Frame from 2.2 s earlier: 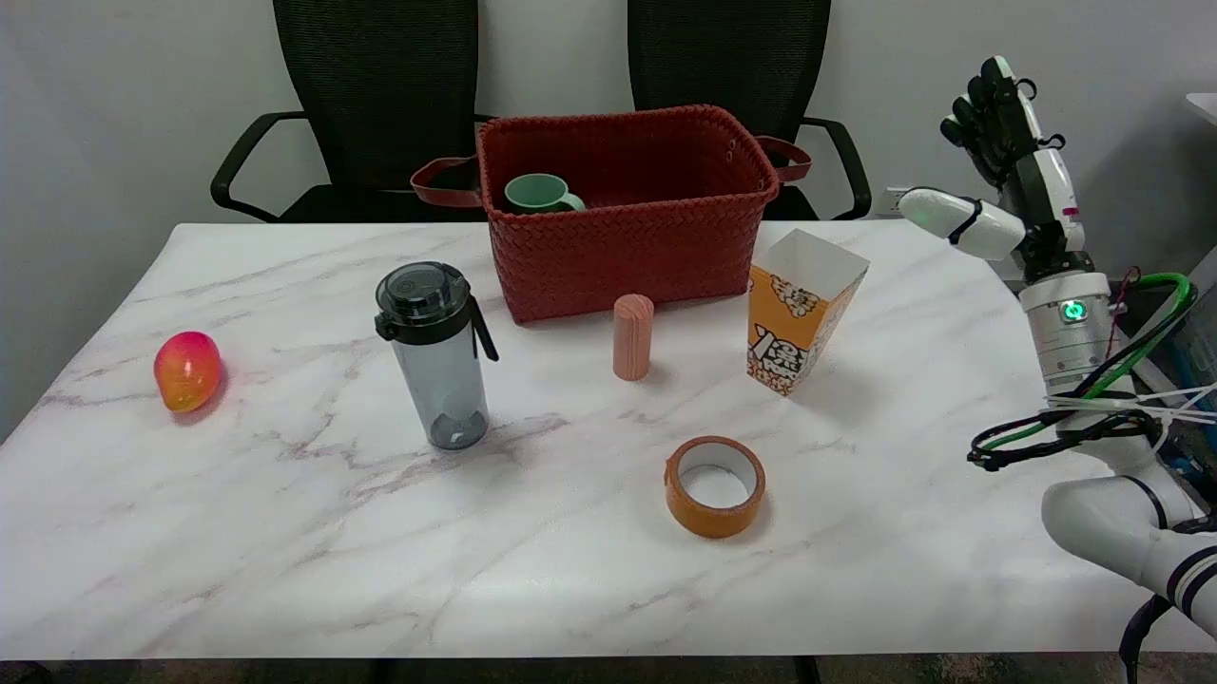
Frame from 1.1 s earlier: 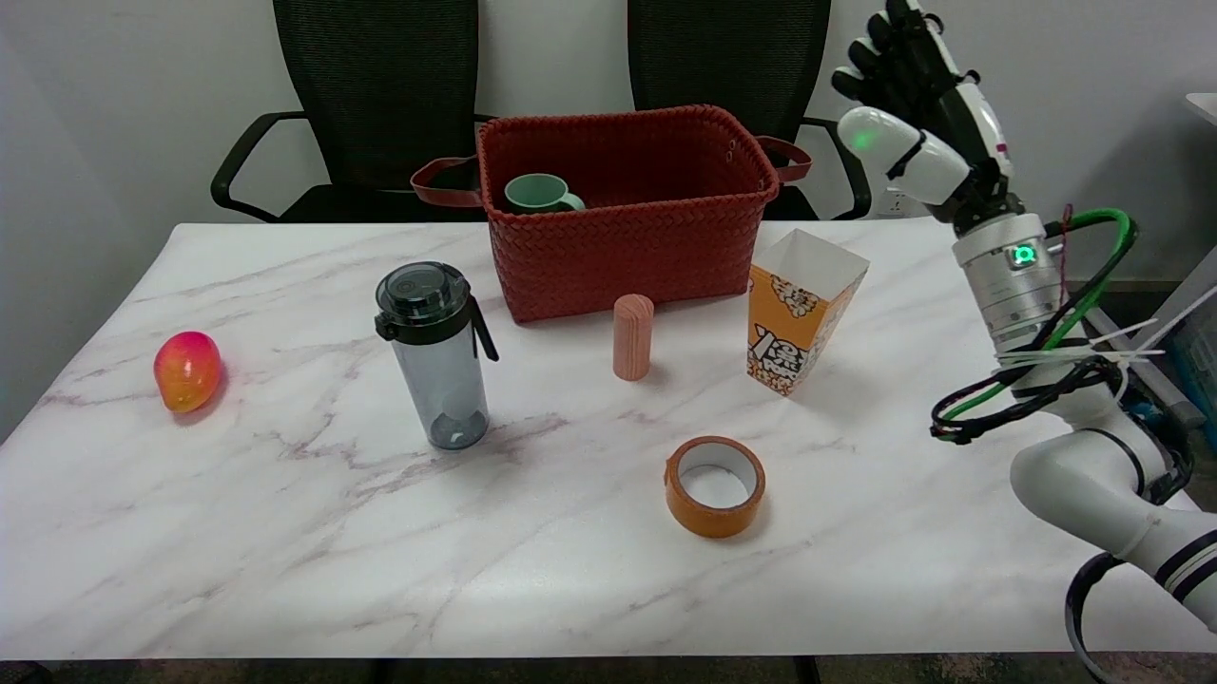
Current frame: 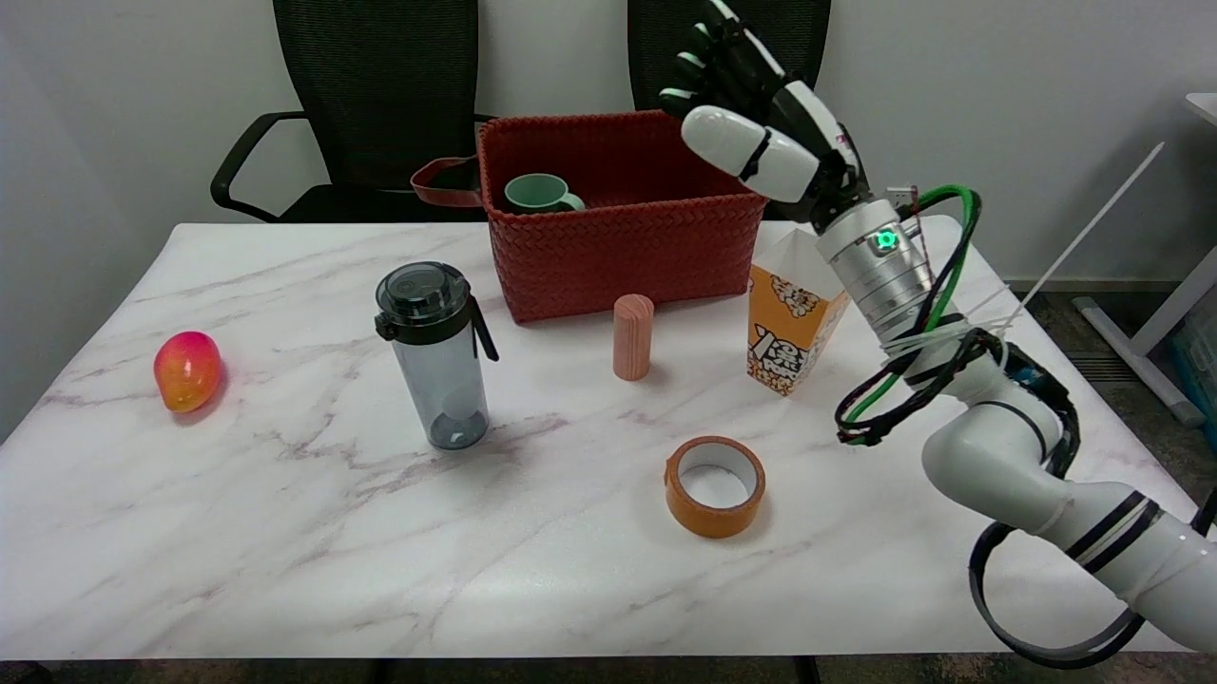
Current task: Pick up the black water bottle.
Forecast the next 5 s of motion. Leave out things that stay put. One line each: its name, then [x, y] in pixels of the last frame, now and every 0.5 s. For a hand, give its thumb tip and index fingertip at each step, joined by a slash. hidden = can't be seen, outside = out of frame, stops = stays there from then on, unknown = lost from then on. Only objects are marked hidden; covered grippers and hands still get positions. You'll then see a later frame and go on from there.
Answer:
five-fingered robot hand: [687, 125]/[709, 0] [631, 175]/[660, 57] [581, 211]/[612, 88] [536, 246]/[570, 118] [499, 275]/[536, 144] [469, 298]/[506, 163] [454, 320]/[488, 185] [446, 340]/[477, 206] [437, 354]/[468, 224] [425, 363]/[458, 239] [412, 366]/[449, 248]

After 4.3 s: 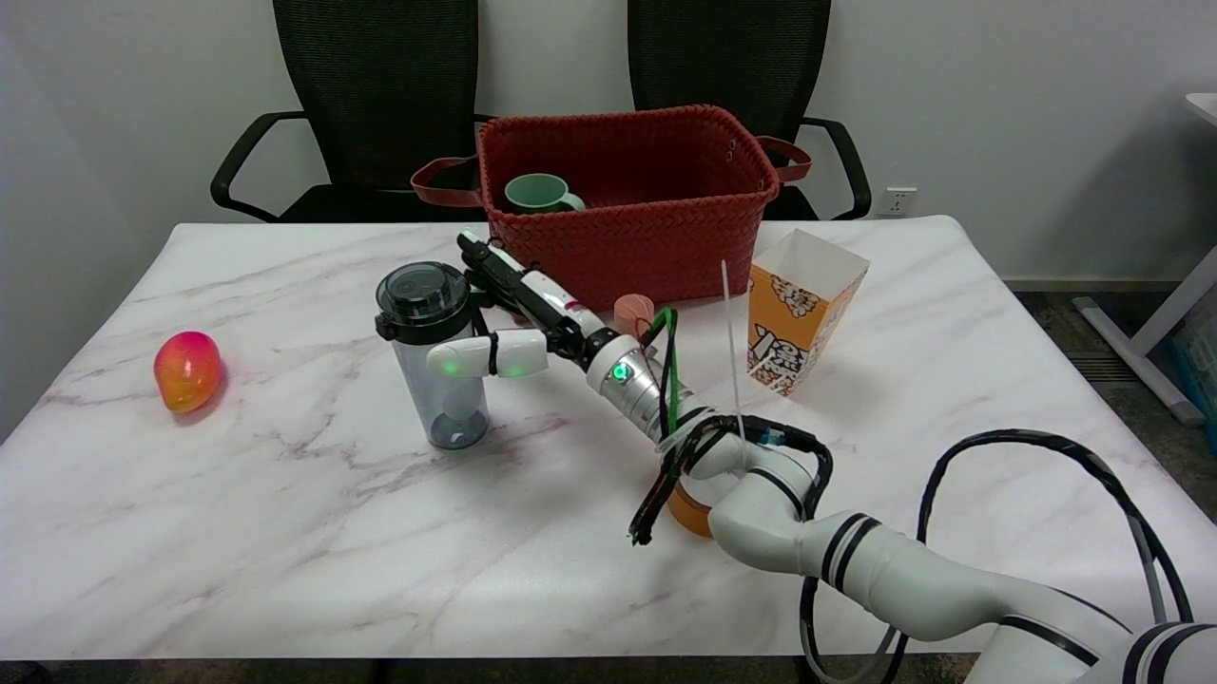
five-fingered robot hand: [430, 361]/[462, 236] [417, 365]/[453, 244] [405, 369]/[443, 253] [401, 371]/[437, 258] [396, 374]/[431, 263] [394, 374]/[426, 268] [392, 374]/[418, 279] [390, 378]/[409, 296] [391, 384]/[402, 312] [399, 386]/[403, 321] [414, 365]/[416, 305]

